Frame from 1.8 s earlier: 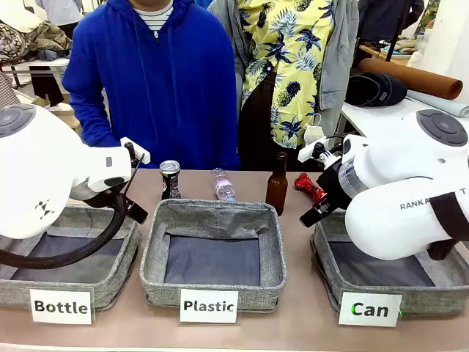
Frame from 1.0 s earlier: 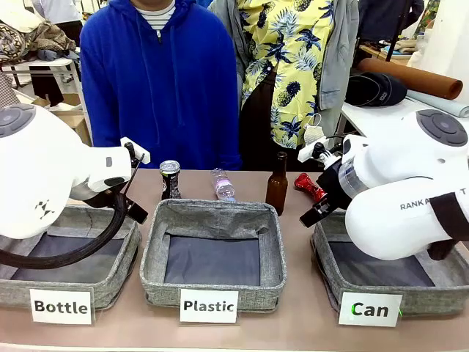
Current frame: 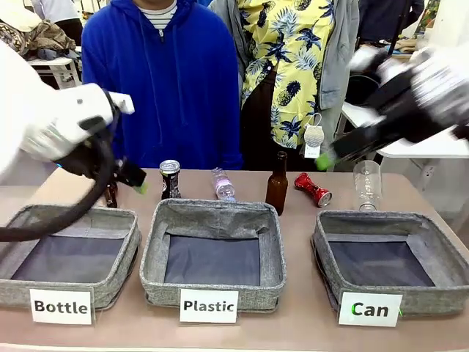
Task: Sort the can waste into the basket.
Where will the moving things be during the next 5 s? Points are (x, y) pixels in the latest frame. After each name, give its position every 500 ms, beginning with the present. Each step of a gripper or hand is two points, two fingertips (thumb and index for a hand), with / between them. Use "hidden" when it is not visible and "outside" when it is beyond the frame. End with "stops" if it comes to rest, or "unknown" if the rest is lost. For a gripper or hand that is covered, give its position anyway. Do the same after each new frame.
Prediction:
large clear plastic bottle: (367, 186) (367, 186) (367, 186) (367, 186) (368, 186) (290, 154) (212, 121) (192, 139) (209, 200) (219, 259) (218, 258)
hand on the left: outside outside outside outside outside outside (185, 107)/(188, 128) (195, 135)/(188, 154) (207, 175)/(192, 195) (207, 196)/(198, 218) (191, 171)/(187, 186)
hand on the right: outside (265, 172)/(275, 174) (358, 136)/(363, 134) (347, 192)/(383, 186) (353, 193)/(384, 180) (277, 154)/(304, 156) (201, 116)/(224, 131) outside outside outside outside
robot's left gripper: (145, 193)/(111, 184) (4, 103)/(8, 126) outside outside outside (50, 153)/(63, 165) (74, 165)/(86, 166) (71, 149)/(85, 146) outside outside outside
robot's right gripper: (345, 160)/(320, 165) outside outside stops

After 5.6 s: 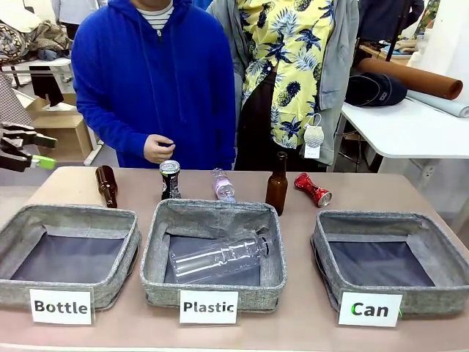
brown glass bottle: (277, 185) (277, 185) (276, 185) (233, 142) (180, 118) (136, 118) (86, 213) (89, 250) (95, 257) (88, 257) (88, 257)
hand on the left: (173, 142)/(174, 147) (175, 142)/(177, 147) (178, 143)/(180, 147) (179, 128)/(180, 134) (174, 120)/(180, 129) (139, 119)/(149, 136) (102, 209)/(82, 231) (93, 235)/(70, 253) (89, 218)/(81, 228) (119, 166)/(117, 170) (124, 186)/(97, 197)
hand on the right: outside outside (273, 179)/(278, 183) (226, 130)/(230, 135) (170, 103)/(174, 109) (169, 114)/(169, 125) outside outside outside outside outside
robot's left gripper: (53, 165)/(55, 144) (62, 164)/(62, 145) (113, 171)/(110, 151) (138, 176)/(132, 156) (81, 168)/(85, 149) outside outside outside outside outside (51, 145)/(41, 126)

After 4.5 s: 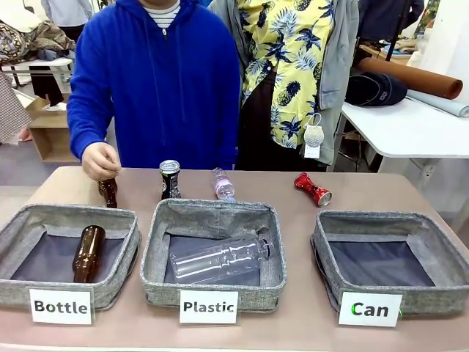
brown glass bottle: (107, 187) (109, 188) (99, 198) (89, 208) (79, 218) (69, 228) (59, 238) (49, 248) (42, 254) stops
small plastic bottle with blue cap: (224, 186) (224, 186) (224, 186) (224, 186) (224, 186) (224, 186) (224, 186) (224, 186) (224, 186) (226, 186) (234, 161)
hand on the left: (119, 166)/(117, 170) (124, 186)/(97, 197) (130, 181)/(108, 191) (137, 176)/(119, 185) (144, 171)/(129, 179) (150, 166)/(140, 173) (157, 161)/(150, 167) (163, 156)/(161, 161) (169, 153)/(170, 157) stops
hand on the right: outside outside outside outside outside outside outside outside (215, 157)/(221, 161) (216, 170)/(232, 176) (220, 158)/(245, 167)
robot's left gripper: outside (51, 145)/(41, 126) (43, 144)/(34, 125) outside outside outside outside outside (3, 144)/(11, 128) (118, 172)/(121, 155) (129, 176)/(133, 161)

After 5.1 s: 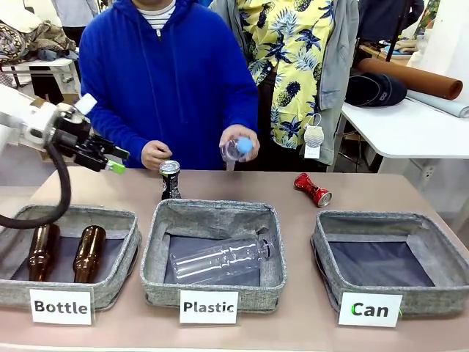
brown glass bottle: (88, 257) (88, 257) (88, 257) (88, 257) (88, 257) (90, 257) (103, 257) (105, 257) (102, 257) (94, 256) (87, 256)
small plastic bottle with blue cap: (236, 149) (196, 206) (193, 247) stops
black drink can: (170, 182) (170, 182) (170, 182) (170, 182) (170, 182) (170, 182) (170, 182) (170, 181) (164, 178) (146, 171) (128, 164)
hand on the left: (171, 152)/(171, 155) (166, 152)/(167, 156) (166, 152)/(166, 156) (167, 151)/(167, 155) (168, 150)/(168, 154) (160, 145)/(163, 153) outside outside outside outside outside
hand on the right: (221, 145)/(247, 155) (186, 203)/(200, 211) (189, 206)/(192, 218) (223, 184)/(228, 190) (258, 162)/(263, 163) outside outside outside outside outside outside
robot's left gripper: (123, 171)/(128, 157) (86, 172)/(101, 155) (33, 184)/(55, 160) (64, 185)/(81, 163) (135, 187)/(142, 168) (152, 190)/(157, 173) (162, 190)/(165, 173) (171, 187)/(174, 171) (180, 182)/(181, 178) (179, 180)/(181, 173) (155, 153)/(159, 144)

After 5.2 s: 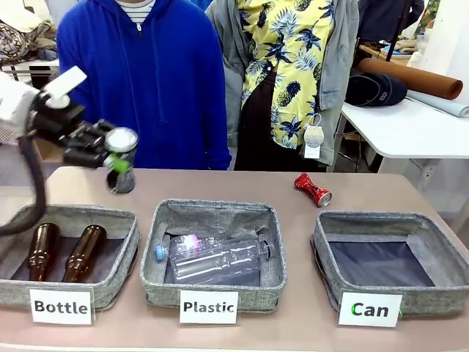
black drink can: (121, 161) (111, 173) (230, 181) (337, 205) (352, 223) (366, 241) (381, 258) (379, 257) stops
robot's left gripper: (129, 168)/(137, 157) (116, 183)/(126, 172) (210, 193)/(221, 179) (336, 219)/(346, 207) (387, 249)/(392, 239) (392, 241)/(401, 218) (388, 240)/(398, 219) (379, 214)/(388, 196) (299, 187)/(296, 184) (217, 208)/(207, 218) (133, 196)/(138, 206)
robot's right gripper: outside outside outside outside outside outside outside outside outside outside (431, 218)/(433, 185)

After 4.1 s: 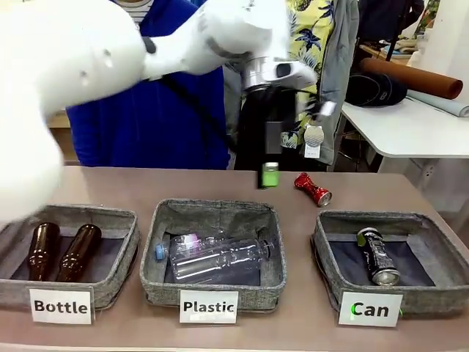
robot's left gripper: (279, 187)/(274, 189) (211, 206)/(202, 216) (114, 202)/(122, 211) (110, 203)/(119, 212) (110, 203)/(119, 212) (110, 203)/(119, 212) (75, 210)/(86, 220) (35, 176)/(50, 205) (38, 166)/(55, 196) stops
robot's right gripper: outside outside (412, 215)/(417, 179) (364, 238)/(368, 200) (368, 234)/(374, 194) (369, 233)/(374, 194) (369, 234)/(374, 194) (369, 234)/(374, 194) (369, 234)/(374, 194) (327, 199)/(309, 176) (337, 179)/(309, 177)

